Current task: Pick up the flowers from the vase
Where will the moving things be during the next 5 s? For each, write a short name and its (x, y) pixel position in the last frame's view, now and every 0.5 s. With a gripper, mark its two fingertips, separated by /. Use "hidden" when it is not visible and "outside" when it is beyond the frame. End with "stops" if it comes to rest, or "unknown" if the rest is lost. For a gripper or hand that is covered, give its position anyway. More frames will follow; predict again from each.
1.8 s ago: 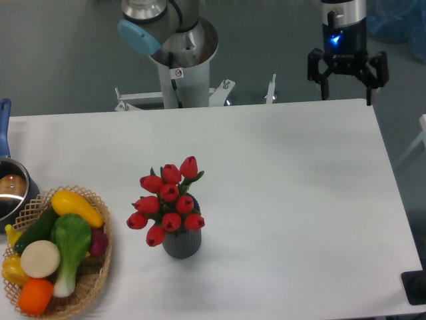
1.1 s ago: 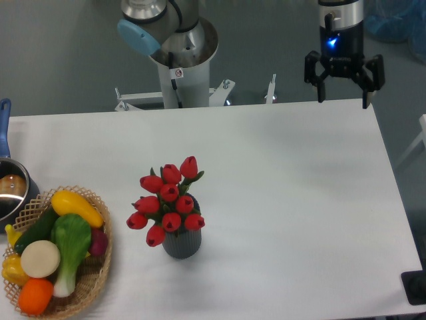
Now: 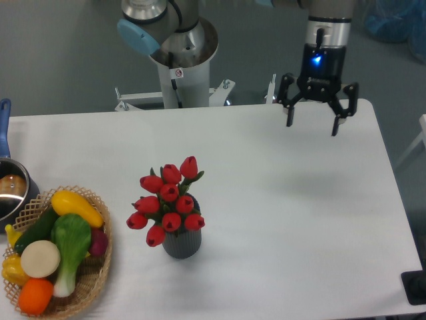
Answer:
gripper: (331, 135)/(290, 126) (284, 162)/(247, 146) (253, 174)/(218, 153) (229, 189)/(198, 164) (217, 197)/(186, 169) (212, 208)/(183, 179) (204, 216)/(176, 186) (195, 218)/(169, 188) (191, 219)/(165, 188) (182, 225)/(157, 193) (178, 226)/(154, 193)

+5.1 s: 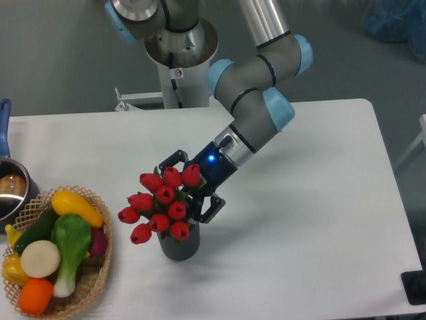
red tulip bouquet: (164, 204) (158, 205) (154, 204) (155, 201) (157, 193) (159, 183) (162, 171) (172, 158) (181, 141) (221, 142) (270, 142)
gripper: (178, 226)/(154, 194) (171, 224)/(151, 196) (164, 221)/(154, 208) (165, 219)/(157, 208) (166, 212)/(157, 201) (166, 202)/(155, 190) (165, 195)/(154, 182) (177, 184)/(165, 171) (184, 168)/(171, 155) (188, 158)/(174, 143) (270, 171)/(253, 160)

